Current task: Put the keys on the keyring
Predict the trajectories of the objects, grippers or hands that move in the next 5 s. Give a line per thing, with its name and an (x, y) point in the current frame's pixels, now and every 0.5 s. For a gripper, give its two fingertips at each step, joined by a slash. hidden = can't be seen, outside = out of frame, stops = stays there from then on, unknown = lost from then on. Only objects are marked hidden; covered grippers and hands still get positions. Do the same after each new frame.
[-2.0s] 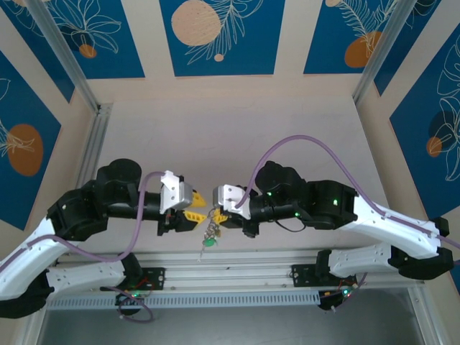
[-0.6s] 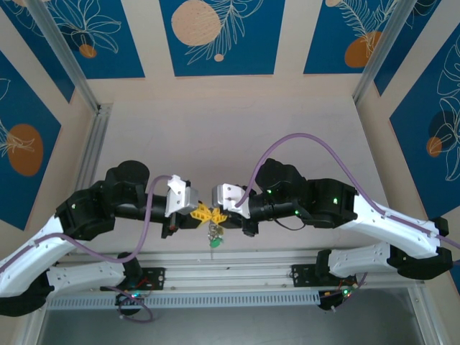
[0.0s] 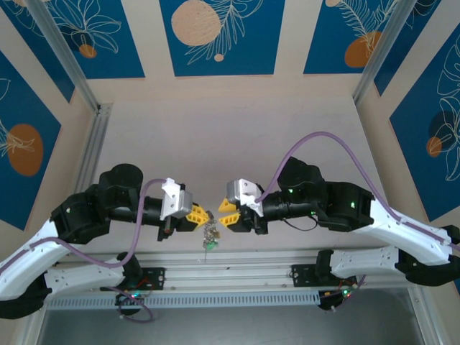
robot's left gripper: (207, 220)/(207, 220) (208, 220)/(208, 220) (208, 221)/(208, 221) (208, 221)/(208, 221) (207, 221)/(207, 222) (205, 222)/(205, 223) (205, 222)/(205, 223) (209, 222)/(209, 223) (212, 216)/(212, 216) (213, 214)/(212, 215) (210, 205)/(210, 218)
robot's right gripper: (220, 221)/(220, 212) (215, 220)/(215, 215) (216, 224)/(215, 215) (220, 230)/(219, 220) (215, 225)/(214, 218) (213, 224)/(213, 224) (211, 225)/(211, 225) (213, 229)/(212, 224) (229, 225)/(228, 209) (214, 219)/(214, 213) (215, 213)/(215, 213)

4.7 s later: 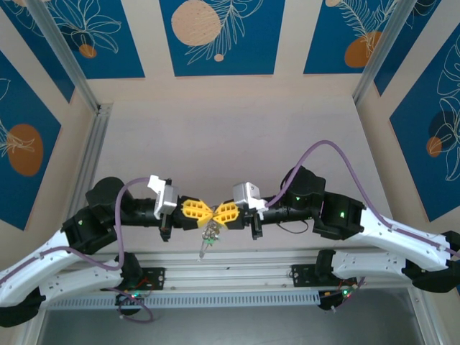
robot's left gripper: (211, 214)/(211, 215) (201, 199)/(203, 216) (208, 206)/(209, 221) (210, 211)/(210, 221) (211, 214)/(211, 220) (211, 217)/(211, 218) (210, 223)/(210, 223) (207, 224)/(207, 224) stops
robot's right gripper: (214, 217)/(214, 217) (213, 212)/(213, 212) (214, 219)/(214, 218) (213, 219)/(213, 219) (214, 219)/(214, 219) (214, 220)/(214, 220) (225, 226)/(224, 212) (216, 225)/(215, 217) (213, 226)/(212, 220) (213, 226)/(212, 219) (218, 231)/(216, 221)

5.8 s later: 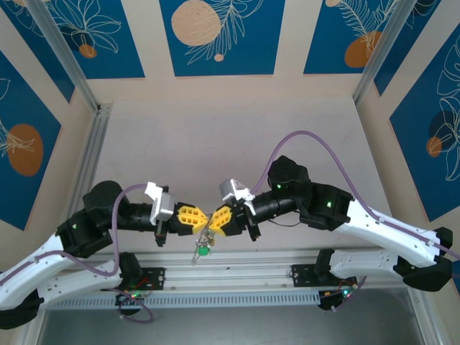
metal keyring holder with tagged keys: (204, 239) (206, 233) (206, 229) (207, 225) (212, 220) (219, 220) (226, 219) (225, 222) (224, 225) (227, 225) (224, 228)
robot's left gripper: (208, 220)/(208, 221) (211, 215)/(211, 216) (212, 211)/(212, 212) (213, 206)/(213, 207) (216, 197)/(216, 198) (223, 193)/(223, 194) (224, 198)/(224, 199) (226, 203)/(226, 204) (226, 205)/(226, 206) (225, 208)/(225, 209) (224, 208)/(224, 209)
robot's right gripper: (210, 228)/(210, 228) (213, 225)/(212, 225) (211, 221)/(211, 220) (212, 217)/(212, 214) (214, 206)/(213, 201) (224, 203)/(223, 193) (231, 200)/(231, 192) (230, 207)/(229, 195) (228, 213)/(226, 201) (237, 212)/(236, 198) (231, 217)/(230, 207)

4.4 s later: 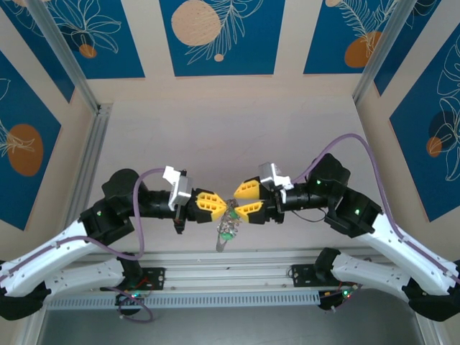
metal keyring holder with tagged keys: (227, 224) (224, 229) (221, 226) (220, 226) (219, 225) (220, 223) (229, 228) (239, 240) stops
robot's left gripper: (226, 207)/(226, 208) (224, 208)/(224, 209) (224, 209)/(224, 210) (224, 209)/(224, 210) (224, 208)/(224, 209) (226, 205)/(226, 206) (226, 192)/(228, 202) (192, 174)/(211, 201) (191, 187)/(214, 205) (189, 221)/(214, 230) (205, 219)/(228, 229)
robot's right gripper: (235, 210)/(234, 196) (232, 215)/(231, 206) (227, 219)/(226, 210) (226, 218)/(225, 213) (230, 213)/(230, 213) (235, 208)/(235, 208) (235, 196)/(235, 196) (232, 176)/(232, 176) (246, 182)/(254, 176) (259, 193)/(276, 187) (264, 192)/(286, 186)

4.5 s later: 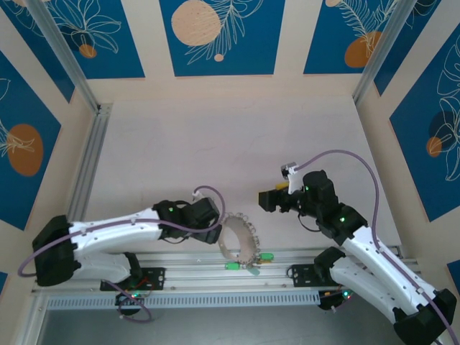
metal keyring holder with tagged keys: (239, 240) (238, 240) (238, 240) (237, 237) (230, 227) (224, 219) stops
robot's left gripper: (189, 221)/(214, 231) (205, 219)/(228, 229) (214, 225)/(225, 230) (215, 221)/(222, 224) (213, 205)/(218, 207) (211, 199)/(216, 201) (209, 198)/(216, 201) (191, 203)/(216, 209) (205, 231)/(221, 234) (208, 243)/(218, 246) (209, 245)/(218, 248)
robot's right gripper: (259, 193)/(276, 187) (264, 192)/(286, 186) (268, 190)/(289, 184) (275, 186)/(296, 178) (275, 187)/(296, 179) (276, 186)/(297, 179) (279, 185)/(301, 181) (279, 188)/(301, 184) stops

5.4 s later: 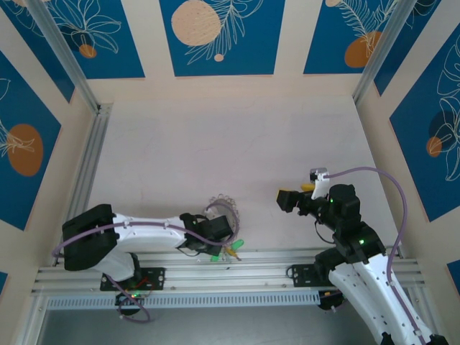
metal keyring holder with tagged keys: (221, 220) (221, 213) (222, 206) (217, 197) stops
robot's left gripper: (211, 245)/(214, 246) (225, 240)/(226, 240) (219, 217)/(220, 218) (206, 209)/(210, 211) (180, 189)/(206, 195) (141, 182)/(168, 181) (123, 174)/(150, 171) (124, 172)/(150, 170) (132, 166)/(157, 165) stops
robot's right gripper: (279, 190)/(301, 186) (280, 189)/(302, 186) (281, 188)/(303, 185) (280, 189)/(302, 186) (295, 179)/(319, 181) (298, 177)/(324, 179) (290, 173)/(314, 172) (284, 167)/(308, 163) (288, 164)/(311, 161) (291, 160)/(314, 159) (291, 160)/(314, 159)

